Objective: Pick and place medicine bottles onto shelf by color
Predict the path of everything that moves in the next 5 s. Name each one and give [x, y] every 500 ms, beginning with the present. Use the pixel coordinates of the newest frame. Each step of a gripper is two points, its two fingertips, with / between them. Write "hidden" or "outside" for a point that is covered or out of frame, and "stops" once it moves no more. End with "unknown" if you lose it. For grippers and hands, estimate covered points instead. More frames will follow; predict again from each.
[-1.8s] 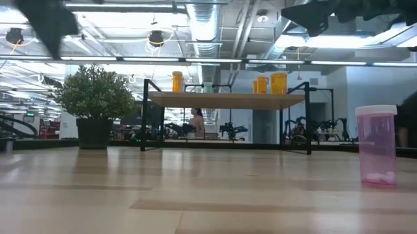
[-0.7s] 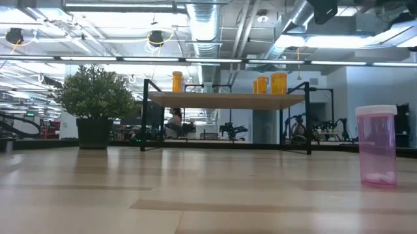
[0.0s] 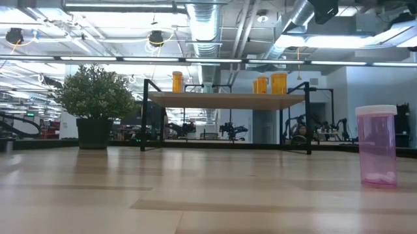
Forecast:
small pink pill bottle: hidden hidden hidden hidden hidden hidden hidden [179, 43] [187, 57] [194, 71] [196, 81]
robot's left gripper: outside outside outside outside outside [20, 12]/[7, 1] [141, 14]/[141, 8] [177, 37]/[178, 34] [188, 65]/[189, 63] [197, 68]/[199, 65] [192, 76]/[193, 74]
robot's right gripper: outside outside outside outside outside outside outside outside/[300, 0] outside/[303, 10] outside/[297, 23] outside/[290, 26]

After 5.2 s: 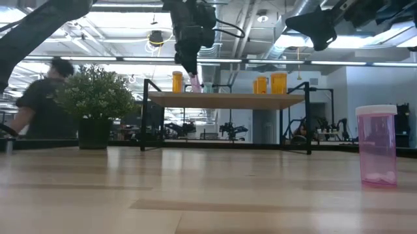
robot's left gripper: [192, 77]/[193, 74] [194, 76]/[195, 74] [195, 77]/[197, 74] [200, 53]/[202, 50] [209, 16]/[209, 11] [212, 18]/[211, 14] [200, 4]/outside outside [116, 22]/[113, 16] [111, 38]/[108, 31] [111, 40]/[108, 33]
robot's right gripper: outside/[289, 27] outside/[289, 27] outside/[289, 27] outside/[289, 30] [308, 30]/[287, 67] [307, 72]/[293, 104] [312, 94]/[298, 121] [309, 82]/[288, 106] [340, 48]/[300, 80] [368, 41]/[314, 72] [410, 125]/[335, 134]

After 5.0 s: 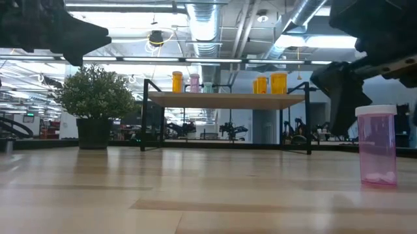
large pink pill bottle: [377, 146] [377, 146] [377, 146] [366, 142] [315, 86] [254, 27] [228, 28] [221, 58] [223, 81] stops
robot's left gripper: [111, 40]/[108, 33] [111, 40]/[108, 34] [111, 41]/[108, 35] [111, 41]/[108, 35] [111, 41]/[108, 35] [111, 43]/[109, 37] [111, 43]/[109, 37] [111, 45]/[109, 39] [111, 49]/[109, 44] stops
robot's right gripper: [410, 125]/[335, 134] [415, 167]/[340, 163] [400, 162]/[345, 160] [381, 160]/[355, 160] [328, 108]/[313, 111] [244, 21]/[243, 24] [222, 24]/[225, 26] [215, 60]/[217, 63] [218, 86]/[221, 88] [217, 85]/[220, 87] [221, 88]/[224, 90]

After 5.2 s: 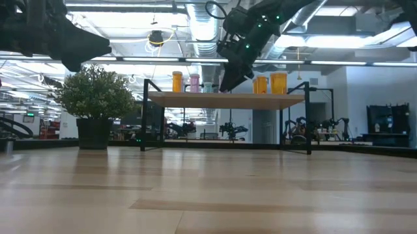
robot's right gripper: [222, 89]/[225, 90] [221, 89]/[226, 91] [226, 89]/[231, 91] [242, 57]/[246, 62] [278, 21]/[278, 33] [353, 22]/[342, 42] outside/[402, 71] outside outside outside outside

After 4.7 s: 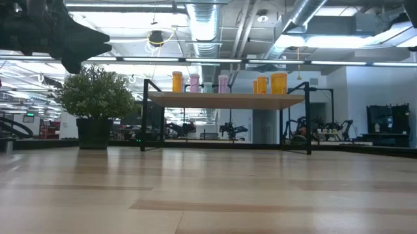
small orange pill bottle: hidden hidden hidden hidden hidden hidden hidden [293, 60] [258, 50] [244, 63] [241, 75]
robot's right gripper: outside outside outside outside outside outside outside [317, 66]/[315, 73] [259, 44]/[260, 48] [244, 59]/[246, 62] [245, 77]/[246, 79]

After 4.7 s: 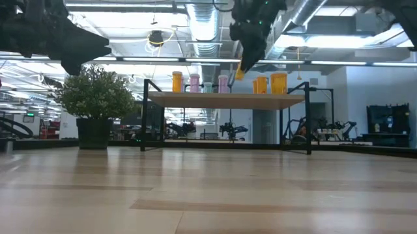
small orange pill bottle: [241, 72] [241, 77] [241, 81] [240, 81] [241, 83] [243, 86] stops
short orange pill bottle: [257, 87] [257, 87] [257, 87] [257, 87] [263, 87] [268, 87] stops
robot's right gripper: [243, 68]/[245, 71] [246, 78]/[247, 80] [244, 77]/[245, 79] [243, 77]/[243, 79] [241, 81]/[243, 82] [242, 87]/[243, 89] [243, 88]/[244, 89] [246, 88]/[248, 90] [247, 88]/[249, 90] [252, 48]/[254, 53] outside

